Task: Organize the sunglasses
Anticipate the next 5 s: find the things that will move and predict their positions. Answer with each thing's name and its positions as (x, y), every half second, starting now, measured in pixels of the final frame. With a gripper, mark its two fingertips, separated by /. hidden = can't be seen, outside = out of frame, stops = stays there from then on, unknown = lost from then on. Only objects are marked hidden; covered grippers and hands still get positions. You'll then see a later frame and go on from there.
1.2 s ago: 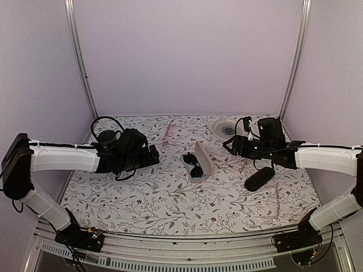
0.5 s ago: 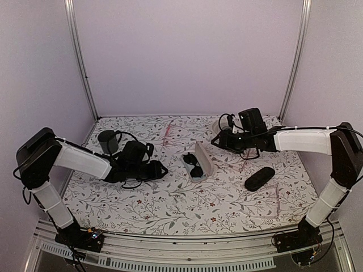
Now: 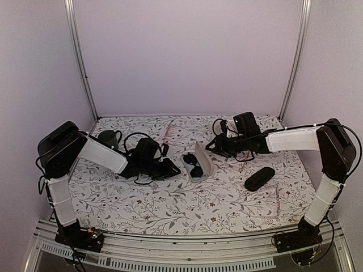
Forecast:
pink glasses case: (198, 164) (198, 164) (197, 164) (197, 164) (196, 163) (195, 164) (195, 165) (195, 165) (195, 165) (192, 165) (167, 165)
robot's left gripper: (176, 173)/(180, 171) (180, 174)/(183, 173) (184, 173)/(186, 172) (185, 172)/(187, 172) (186, 172)/(187, 172) (185, 173)/(187, 172) (178, 173)/(180, 172) (155, 156)/(166, 154) (110, 152)/(130, 150) (95, 154)/(114, 153) (94, 155)/(113, 156)
robot's right gripper: (207, 148)/(212, 150) (206, 152)/(209, 154) (205, 154)/(208, 155) (203, 155)/(205, 157) (199, 155)/(201, 157) (192, 164)/(195, 165) (192, 168)/(195, 170) (194, 146)/(199, 147) (190, 149)/(207, 151) (184, 165)/(200, 165) (156, 173)/(170, 173)

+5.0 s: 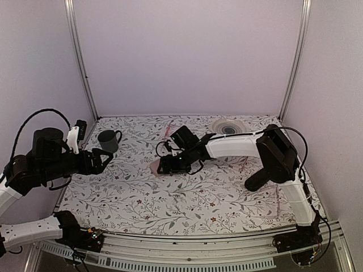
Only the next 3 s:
robot's left gripper: (94, 155)/(113, 156) (94, 155)/(113, 156) (94, 155)/(113, 155) (96, 143)/(118, 144) (92, 131)/(114, 133) (88, 134)/(110, 138) (84, 142)/(106, 148)
robot's right gripper: (158, 173)/(172, 172) (152, 170)/(167, 169) (219, 116)/(238, 119) (272, 123)/(291, 132) (268, 125)/(286, 133) (262, 136)/(279, 144) (262, 136)/(278, 145)

